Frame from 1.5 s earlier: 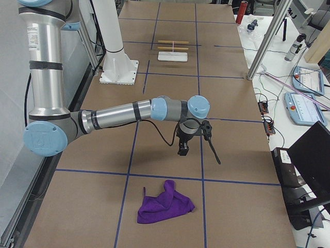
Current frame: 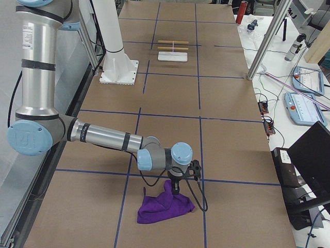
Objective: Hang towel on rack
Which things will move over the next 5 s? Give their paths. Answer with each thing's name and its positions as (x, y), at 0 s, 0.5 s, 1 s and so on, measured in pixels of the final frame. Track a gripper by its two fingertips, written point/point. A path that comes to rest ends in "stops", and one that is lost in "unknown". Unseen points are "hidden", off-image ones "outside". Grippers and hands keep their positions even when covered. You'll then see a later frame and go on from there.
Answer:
purple towel: (165, 205) (165, 205) (165, 205) (165, 205) (165, 205) (165, 205) (165, 205) (165, 205) (165, 205) (168, 195) (170, 185)
robot's right gripper: (173, 174)/(174, 190) (170, 177)/(172, 193) (166, 185)/(167, 200) (165, 193)/(165, 208) (162, 201)/(162, 216) (164, 202)/(163, 217) (164, 206)/(163, 213) (163, 206)/(163, 212) (162, 209)/(162, 209) (167, 200)/(167, 200) (172, 167)/(172, 167)

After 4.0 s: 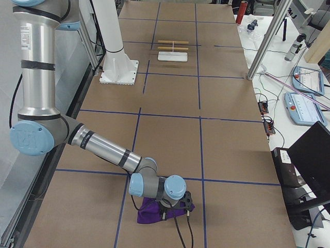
purple towel: (165, 205) (168, 195) (170, 185) (179, 147) (189, 101) (185, 74) (183, 61) (181, 51) (181, 48) (182, 46) (182, 44)
robot's left gripper: outside outside outside outside outside (195, 7)/(200, 7) (191, 17)/(199, 15) (184, 24)/(194, 22) (181, 30)/(192, 28) stops
robot's right gripper: (162, 209)/(162, 209) (167, 200)/(167, 200) (172, 167)/(172, 167) (182, 121)/(182, 121) (191, 75)/(191, 76) (187, 50)/(186, 50) (181, 35)/(181, 35) (181, 29)/(181, 29) (182, 26)/(182, 26) (183, 22)/(183, 22) (183, 19)/(183, 19)

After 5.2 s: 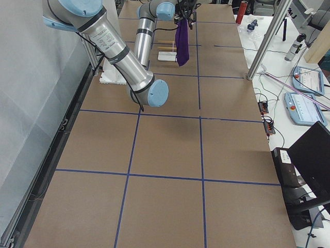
purple towel: (182, 43) (181, 43) (182, 44) (183, 47) (180, 47) (177, 47) (175, 47) (176, 47) (177, 48) (177, 48) (176, 51)
robot's left gripper: (180, 32)/(190, 30) (184, 32)/(185, 32) (184, 32)/(185, 32) (184, 32)/(184, 32) (173, 33)/(173, 33) (174, 30)/(175, 30) (178, 26)/(178, 26) (179, 24)/(179, 24) (180, 27)/(180, 27) (178, 28)/(183, 28) (180, 23)/(184, 24)
robot's right gripper: (183, 19)/(183, 19) (183, 19)/(183, 19) (181, 23)/(180, 26) (181, 33)/(178, 47) (188, 52)/(185, 65) (191, 57)/(188, 70) (193, 60)/(190, 73) (193, 61)/(190, 74) (193, 62)/(190, 74) (193, 64)/(191, 76) (195, 85)/(195, 98)

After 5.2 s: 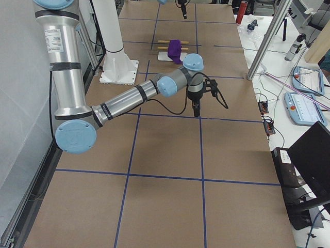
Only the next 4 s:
robot's left gripper: (184, 17)/(185, 20) (186, 1)/(183, 5) outside outside outside outside outside/(186, 0) stops
robot's right gripper: (195, 104)/(197, 117) (192, 139)/(197, 155) (182, 147)/(186, 165) (173, 151)/(176, 169) (170, 152)/(172, 170) (171, 152)/(174, 171) (172, 150)/(175, 168) stops

